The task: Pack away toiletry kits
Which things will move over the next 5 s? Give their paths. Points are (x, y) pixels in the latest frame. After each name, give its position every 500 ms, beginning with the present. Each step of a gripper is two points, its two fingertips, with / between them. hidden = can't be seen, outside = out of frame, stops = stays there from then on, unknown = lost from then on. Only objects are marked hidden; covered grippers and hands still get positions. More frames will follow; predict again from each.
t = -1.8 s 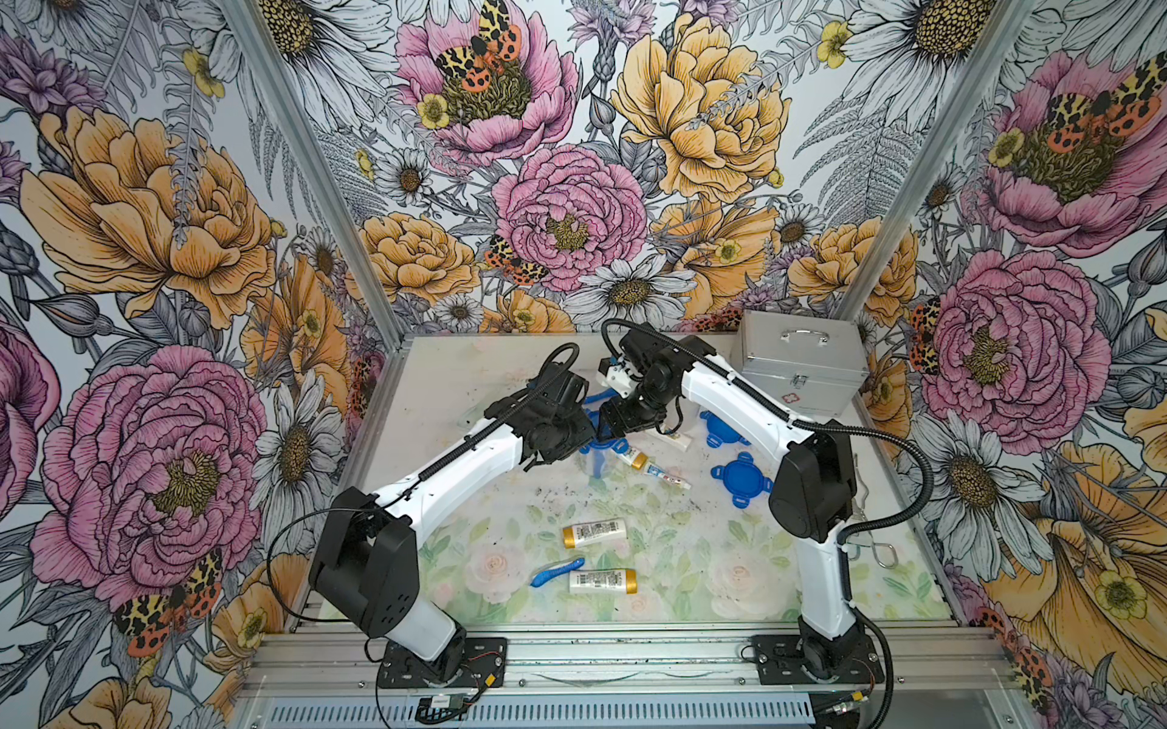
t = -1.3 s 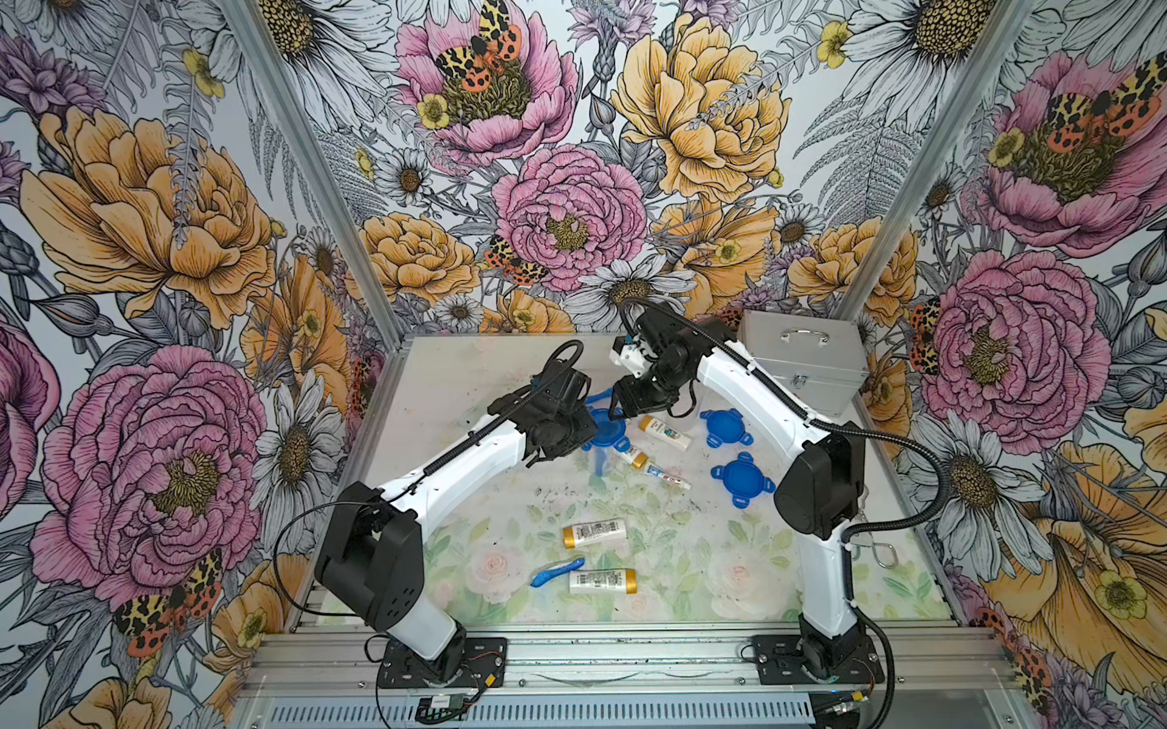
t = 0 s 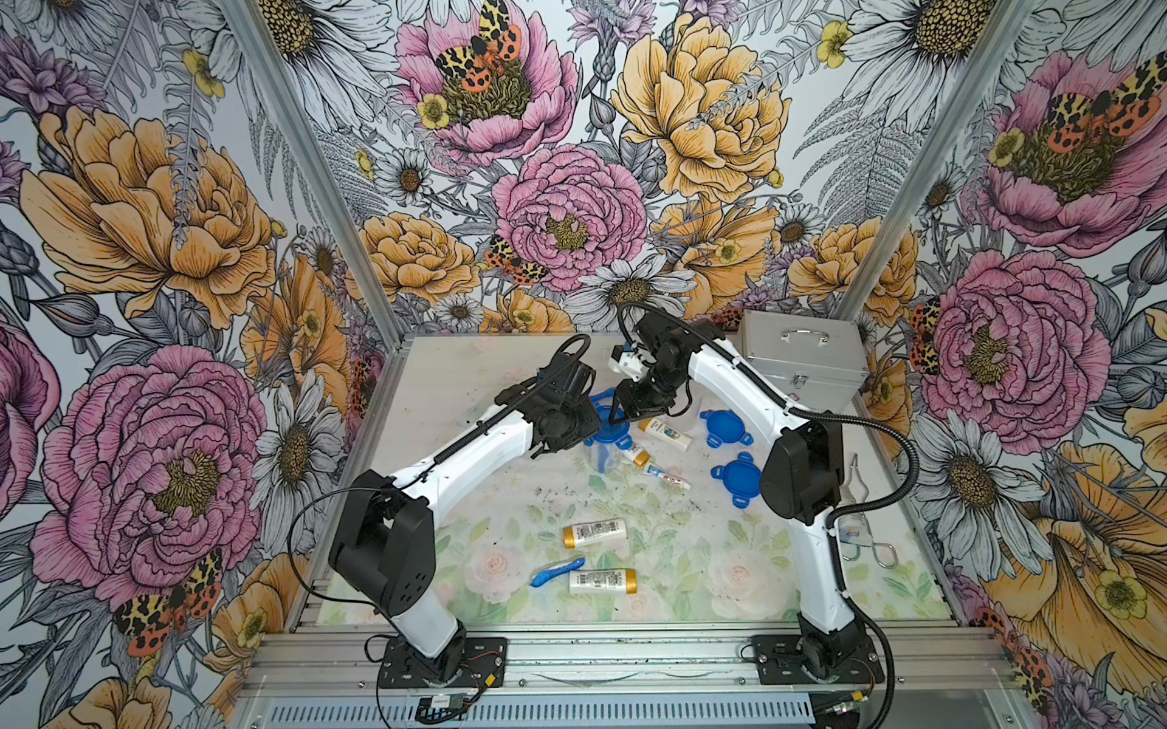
blue clip-on lid: (607, 425) (608, 424) (609, 423) (609, 424) (613, 429) (613, 429) (623, 437) (623, 439) (623, 441) (628, 460) (634, 484)
robot's right gripper: (611, 423)/(629, 420) (611, 432)/(628, 430) (612, 435)/(629, 433) (614, 428)/(631, 426) (612, 419)/(630, 416) (609, 416)/(629, 412) (611, 416)/(635, 414) (618, 424)/(642, 423) (615, 424)/(636, 424) (614, 424)/(633, 424) (627, 443)/(647, 443)

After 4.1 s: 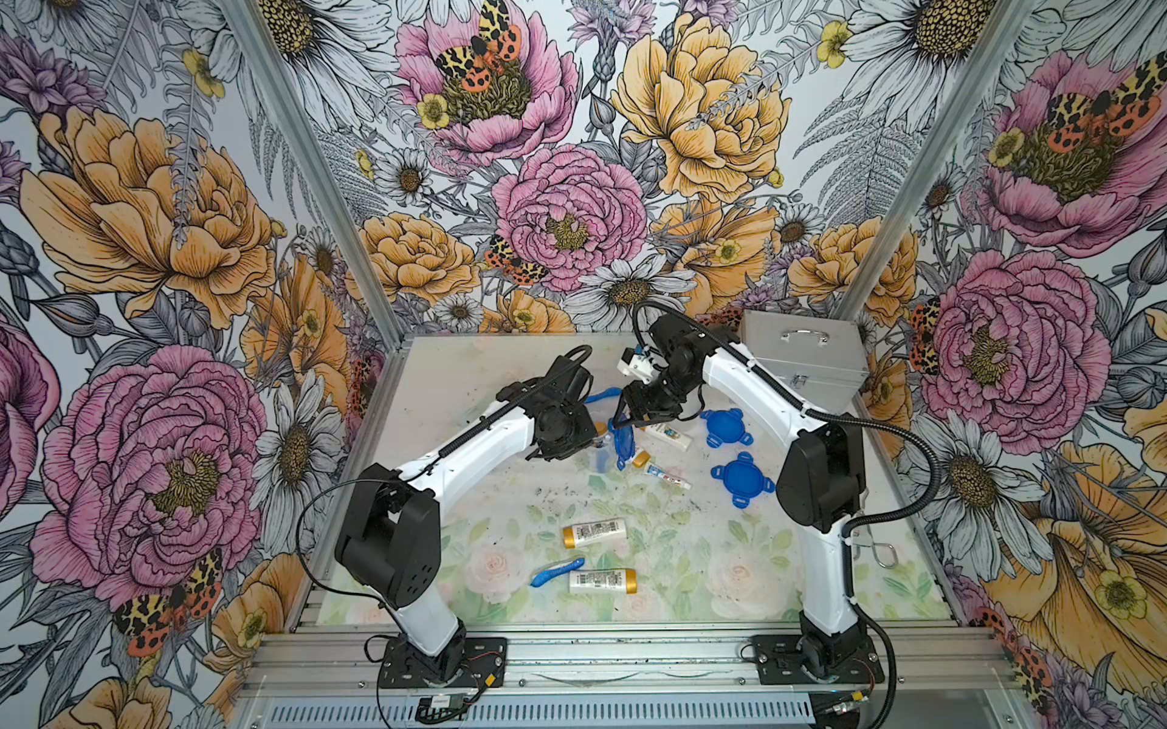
blue clip-on lid: (624, 441) (629, 465) (635, 489) (638, 495) (638, 496) (639, 495) (640, 494) (650, 494) (661, 494) (631, 421) (614, 418)
robot's left gripper: (578, 447)/(589, 442) (593, 423)/(603, 418) (592, 427)/(613, 420) (630, 487)/(654, 491) (656, 510)/(669, 525) (641, 514)/(649, 530) (637, 520)/(640, 528) (637, 517)/(637, 519) (645, 491)/(646, 491) (615, 405)/(616, 405) (589, 411)/(590, 411)
robot's right gripper: (615, 425)/(635, 425) (614, 424)/(632, 423) (639, 458)/(660, 458) (669, 504)/(690, 507) (713, 512)/(738, 524) (733, 502)/(757, 519) (738, 488)/(761, 506) (741, 487)/(763, 505) (741, 482)/(763, 500) (691, 453)/(715, 461) (644, 428)/(668, 432)

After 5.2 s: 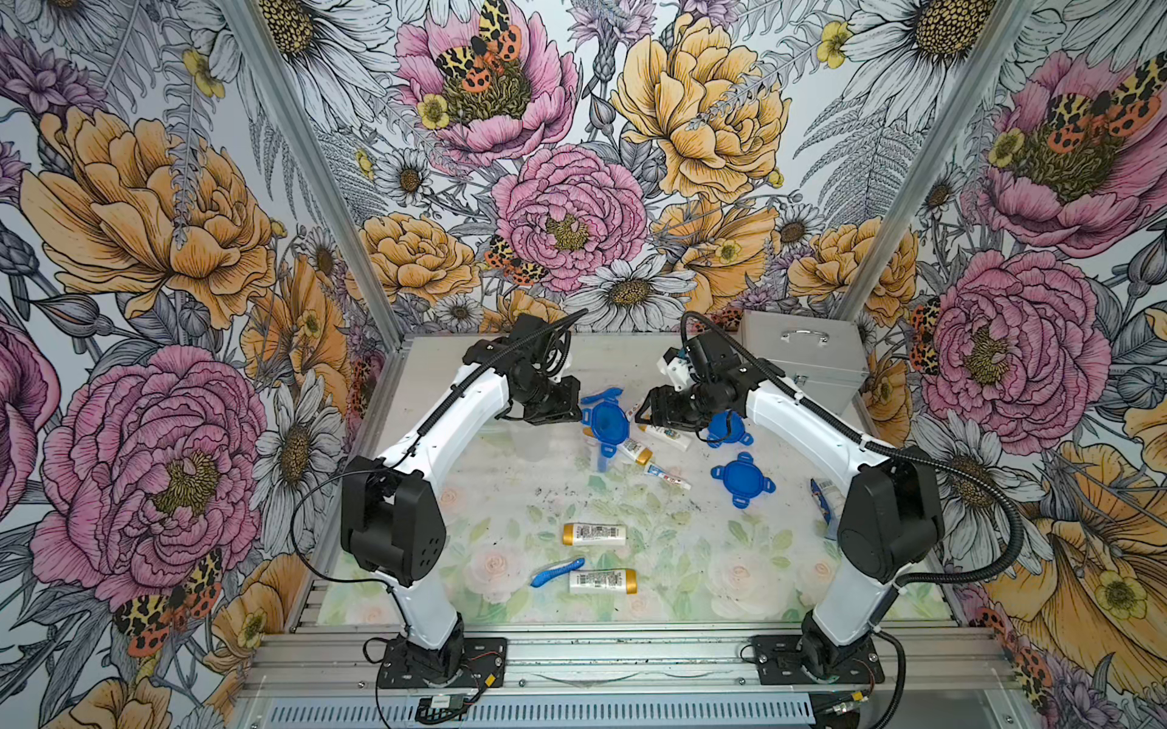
robot's right gripper: (637, 418)/(661, 423) (615, 418)/(638, 421) (614, 418)/(631, 422) (616, 421)/(628, 423) (616, 423)/(627, 425) (619, 433)/(630, 435) (621, 437)/(638, 440) (626, 436)/(644, 439) (612, 411)/(628, 415) (612, 417)/(628, 420) (614, 422)/(630, 425)

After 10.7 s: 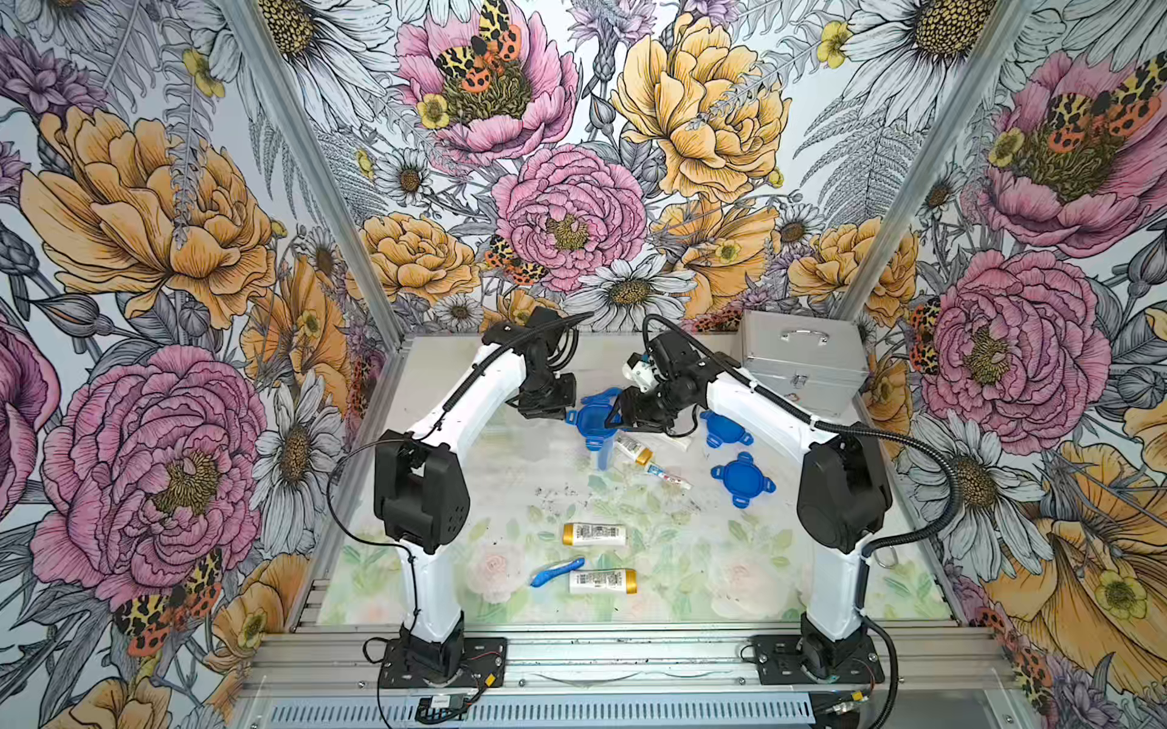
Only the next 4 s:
robot's left gripper: (565, 417)/(565, 417) (550, 418)/(572, 414) (566, 401)/(590, 399) (572, 407)/(588, 406) (571, 415)/(589, 414) (575, 423)/(593, 420) (581, 426)/(597, 419) (583, 427)/(598, 416) (565, 423)/(584, 413)

